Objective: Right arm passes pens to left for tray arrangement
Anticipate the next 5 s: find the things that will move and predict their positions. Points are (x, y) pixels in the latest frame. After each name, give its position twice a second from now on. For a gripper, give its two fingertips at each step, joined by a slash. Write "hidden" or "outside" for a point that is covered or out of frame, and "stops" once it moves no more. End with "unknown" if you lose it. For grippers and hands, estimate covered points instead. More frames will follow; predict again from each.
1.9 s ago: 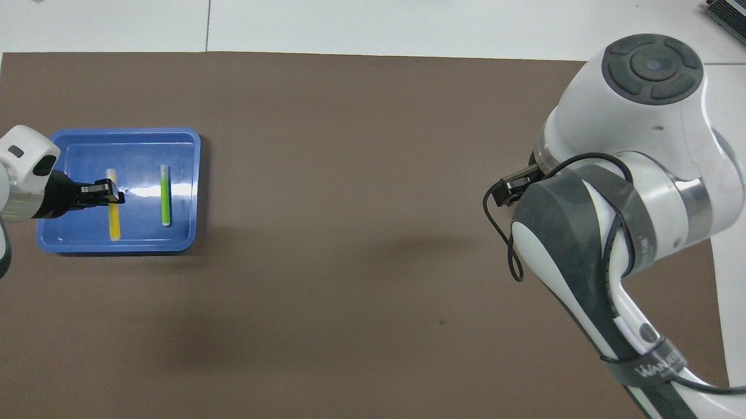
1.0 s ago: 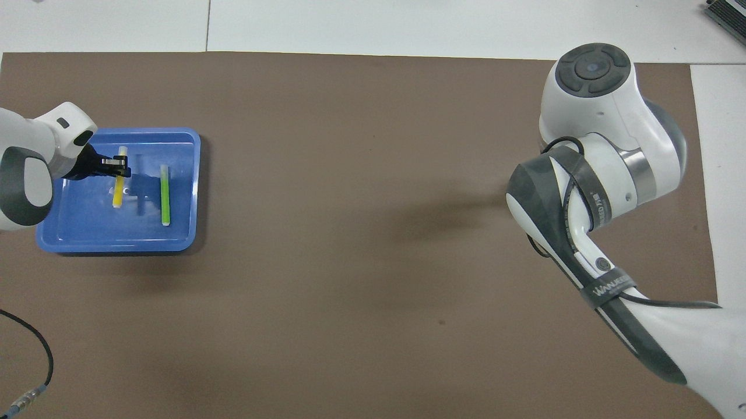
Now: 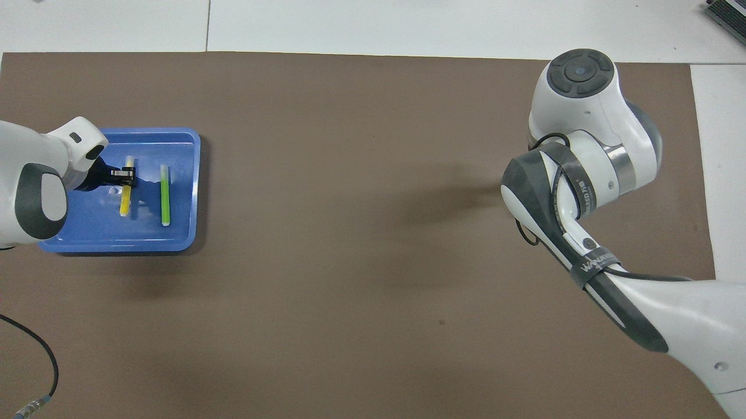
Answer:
purple pen: hidden hidden hidden hidden hidden hidden hidden hidden hidden (400, 175) (359, 175)
robot's left gripper: (133, 181)/(125, 181) (145, 179)/(107, 181) (138, 168)/(98, 169) (129, 154)/(86, 155) (130, 153)/(88, 154) (113, 137)/(68, 138) (69, 142)/(21, 150) (103, 161)/(58, 174) (144, 165)/(109, 199) (188, 134)/(172, 188) (218, 124)/(210, 182)
robot's right gripper: (552, 161)/(531, 177) (551, 156)/(532, 170) (551, 157)/(535, 169) (546, 161)/(538, 167) (546, 160)/(539, 165) (556, 151)/(548, 157) (556, 150)/(548, 157) (541, 158)/(533, 165) (502, 170)/(492, 173) (445, 160)/(435, 156) (380, 166)/(371, 159)

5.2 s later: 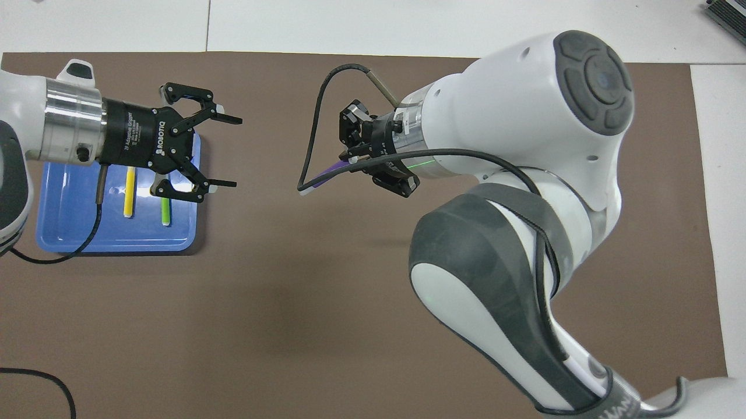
purple pen: (328, 176) (312, 181) (303, 184) (301, 187) (298, 185) (295, 184) (292, 187) (292, 191) (288, 200) (244, 222) (201, 249)
robot's left gripper: (237, 122)/(231, 180) (278, 123)/(277, 180) (272, 150)/(273, 201) (288, 167)/(289, 217) (289, 171)/(292, 221) (294, 175)/(297, 220) (291, 182)/(292, 193) (291, 182)/(293, 193) (291, 191)/(291, 202) (248, 214)/(245, 225) (203, 237)/(196, 245)
robot's right gripper: (353, 165)/(345, 156) (334, 172)/(328, 162) (328, 178)/(323, 167) (331, 185)/(326, 175) (323, 176)/(319, 165) (323, 177)/(319, 166) (320, 183)/(316, 173) (322, 188)/(315, 169) (336, 203)/(314, 146) (346, 207)/(323, 151) (379, 215)/(346, 164)

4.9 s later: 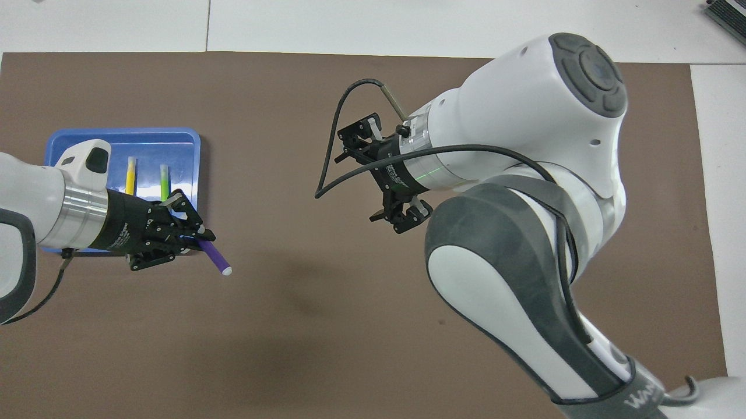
purple pen: (207, 248) (145, 255) (97, 248) (66, 236) (49, 223) (61, 211) (76, 199) (95, 187) (95, 185) stops
robot's left gripper: (208, 235)/(202, 243) (151, 240)/(143, 245) (102, 238)/(93, 241) (62, 235)/(53, 237) (57, 218)/(48, 219) (65, 205)/(56, 206) (71, 193)/(62, 193) (101, 179)/(93, 179) (98, 179)/(90, 179) (101, 179)/(93, 179) (106, 178)/(84, 178)
robot's right gripper: (374, 214)/(342, 162) (407, 211)/(368, 164) (422, 205)/(379, 162) (499, 175)/(449, 151) (605, 150)/(552, 144) (670, 145)/(614, 139) (680, 154)/(620, 152) (677, 167)/(616, 166) stops

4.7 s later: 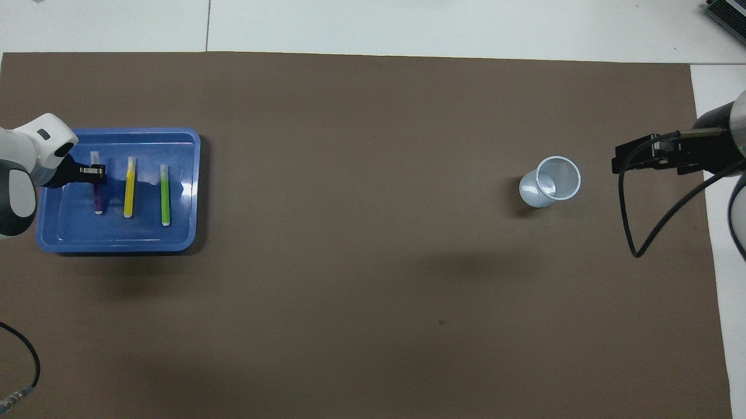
robot's left gripper: (101, 178)/(93, 178) (111, 177)/(77, 178) (110, 171)/(68, 172) (70, 136)/(20, 136) (8, 125)/outside (29, 162)/outside (26, 180)/outside (49, 207)/outside (78, 224)/(8, 218) (67, 205)/outside (63, 192)/outside

